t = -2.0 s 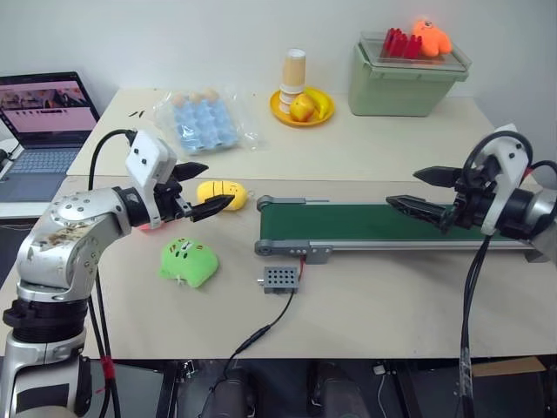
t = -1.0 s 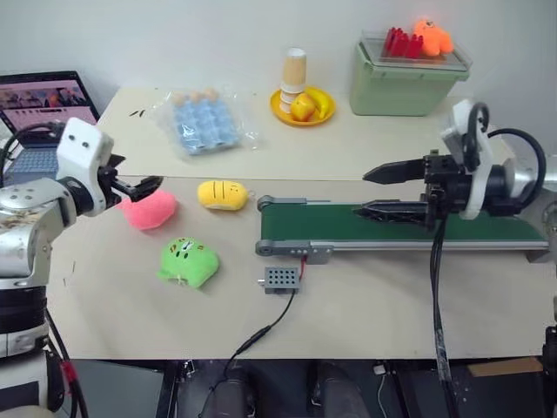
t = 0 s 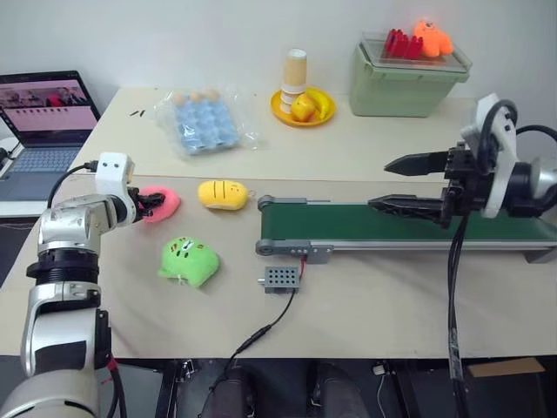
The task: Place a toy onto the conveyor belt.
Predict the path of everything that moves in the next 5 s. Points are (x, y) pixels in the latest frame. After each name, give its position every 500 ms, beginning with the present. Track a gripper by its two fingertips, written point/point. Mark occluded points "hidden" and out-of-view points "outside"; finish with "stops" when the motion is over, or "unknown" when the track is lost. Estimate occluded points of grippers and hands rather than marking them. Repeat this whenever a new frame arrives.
pink plush toy: (156, 204) (152, 168) (265, 139) (289, 163) (305, 154) (309, 153) (317, 153) (341, 157) (312, 191) (311, 202) (333, 203)
left gripper: (158, 198)/(164, 198) (150, 163)/(156, 160) (263, 127)/(270, 127) (289, 153)/(298, 157) (306, 143)/(314, 146) (310, 143)/(317, 145) (298, 134)/(309, 137) (253, 94)/(277, 105) (245, 138)/(263, 155) (239, 176)/(252, 198) (241, 182)/(253, 206)
right gripper: (384, 169)/(367, 203) (391, 171)/(374, 204) (372, 174)/(350, 199) (325, 170)/(331, 176) (327, 153)/(338, 175) (320, 150)/(328, 165) (328, 151)/(332, 157) (353, 156)/(357, 163) (327, 189)/(331, 198) (325, 201)/(328, 209) (331, 193)/(330, 218)

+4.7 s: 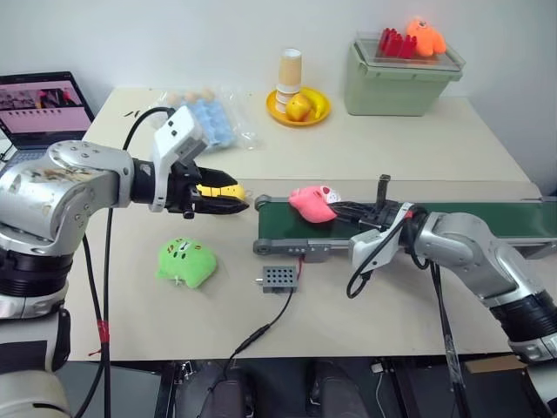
pink plush toy: (315, 204) (346, 203) (392, 206) (450, 212) (500, 214) (537, 216) (555, 220) hidden hidden hidden hidden
green plush toy: (189, 262) (189, 262) (189, 262) (189, 262) (191, 261) (189, 260) (211, 241) (274, 202) (297, 206) (331, 213) (387, 214)
left gripper: (238, 183)/(250, 206) (243, 182)/(255, 206) (229, 197)/(241, 221) (202, 224)/(212, 247) (195, 244)/(204, 264) (192, 249)/(197, 262) (211, 230)/(216, 239) (272, 188)/(277, 200) (297, 192)/(298, 209) (303, 175)/(306, 208) (264, 153)/(276, 188)
right gripper: (327, 204)/(331, 213) (333, 186)/(329, 221) (344, 178)/(334, 217) (358, 176)/(342, 203) (371, 167)/(351, 189) (382, 161)/(360, 187) (379, 184)/(359, 213) (372, 208)/(352, 237) (381, 206)/(358, 235) (384, 204)/(360, 232) (377, 196)/(355, 227)

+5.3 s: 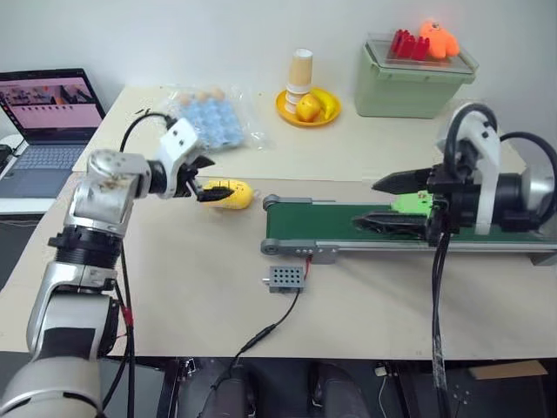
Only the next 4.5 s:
green plush toy: (419, 214) (480, 221) (524, 221) (547, 221) hidden hidden hidden hidden hidden hidden
yellow striped plush toy: (224, 194) (224, 194) (226, 185) (258, 162) (306, 159) (311, 196) (313, 213) (358, 220) (415, 223) (460, 226)
left gripper: (216, 163)/(234, 192) (218, 177)/(237, 204) (219, 178)/(233, 198) (247, 156)/(260, 174) (292, 148)/(303, 171) (298, 181)/(304, 207) (304, 190)/(305, 230) (289, 181)/(294, 222) (264, 164)/(277, 203) (247, 159)/(265, 195)
right gripper: (372, 187)/(352, 220) (373, 168)/(353, 202) (379, 161)/(357, 196) (382, 158)/(360, 192) (382, 159)/(359, 194) (383, 161)/(359, 196) (383, 162)/(359, 196) (391, 164)/(366, 197) (404, 166)/(378, 198) (410, 167)/(384, 197)

